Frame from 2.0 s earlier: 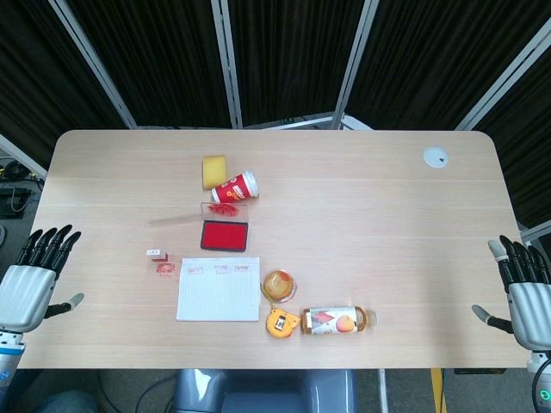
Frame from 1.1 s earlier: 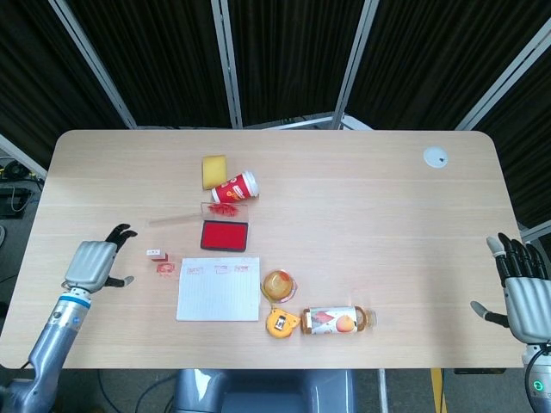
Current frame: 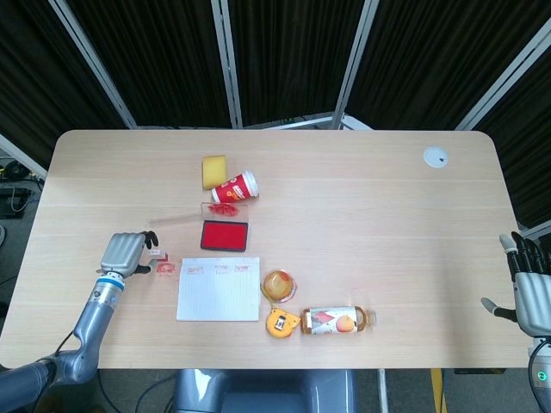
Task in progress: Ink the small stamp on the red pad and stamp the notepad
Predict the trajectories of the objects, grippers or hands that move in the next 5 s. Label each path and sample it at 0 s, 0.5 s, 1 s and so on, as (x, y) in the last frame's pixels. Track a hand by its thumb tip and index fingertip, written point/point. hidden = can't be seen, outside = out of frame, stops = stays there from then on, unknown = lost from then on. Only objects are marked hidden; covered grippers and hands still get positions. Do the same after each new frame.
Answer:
small stamp: (158, 256) (158, 256) (157, 255) (181, 241) (207, 233) (212, 233) (215, 234) (215, 234) (214, 236) (215, 238) (231, 269)
left hand: (156, 261)/(157, 245) (156, 257)/(157, 247) (156, 256)/(156, 248) (180, 243)/(179, 234) (208, 235)/(208, 225) (213, 235)/(213, 225) (216, 236)/(216, 226) (216, 236)/(216, 226) (214, 237)/(214, 228) (215, 240)/(215, 231) (229, 270)/(231, 260)
right hand: (482, 299)/(501, 235) (483, 298)/(503, 235) (483, 298)/(503, 235) (484, 296)/(506, 233) (493, 293)/(518, 230) (497, 292)/(522, 230) stops

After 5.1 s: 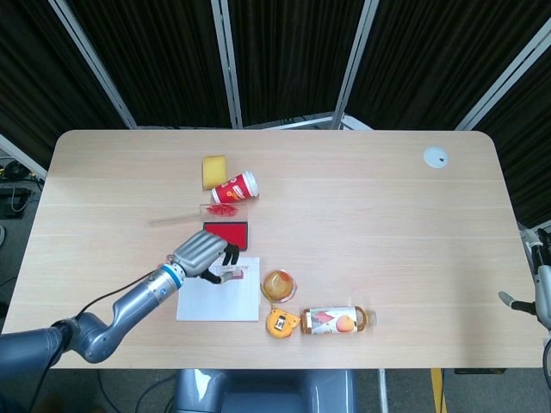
small stamp: (233, 273) (228, 281) (236, 278) (241, 277) (242, 276) (241, 278) (240, 279) (240, 279) (240, 279) (235, 272) (221, 255)
left hand: (231, 274)/(233, 264) (229, 284)/(231, 275) (237, 280)/(238, 272) (243, 279)/(244, 271) (243, 278)/(244, 270) (242, 281)/(243, 272) (241, 281)/(242, 273) (242, 282)/(242, 273) (241, 282)/(242, 273) (235, 274)/(236, 266) (221, 257)/(222, 249)
right hand: (499, 293)/(526, 231) (502, 292)/(531, 231) (506, 292)/(536, 231) (507, 292)/(539, 230) (509, 292)/(541, 230) (509, 292)/(541, 230) (509, 291)/(542, 230) (511, 291)/(544, 229) (511, 291)/(544, 229) (509, 291)/(541, 229) (504, 293)/(534, 231)

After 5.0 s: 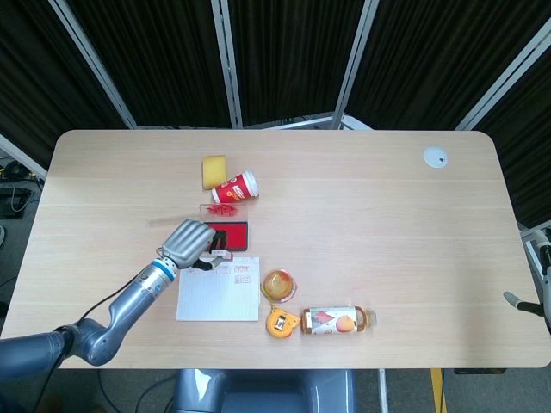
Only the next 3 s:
small stamp: (221, 255) (174, 250) (167, 256) (167, 260) (165, 263) (162, 264) (160, 266)
left hand: (221, 257)/(222, 249) (173, 252)/(173, 242) (166, 257)/(165, 248) (166, 262)/(166, 252) (164, 264)/(165, 255) (162, 269)/(165, 255) (158, 270)/(164, 247)

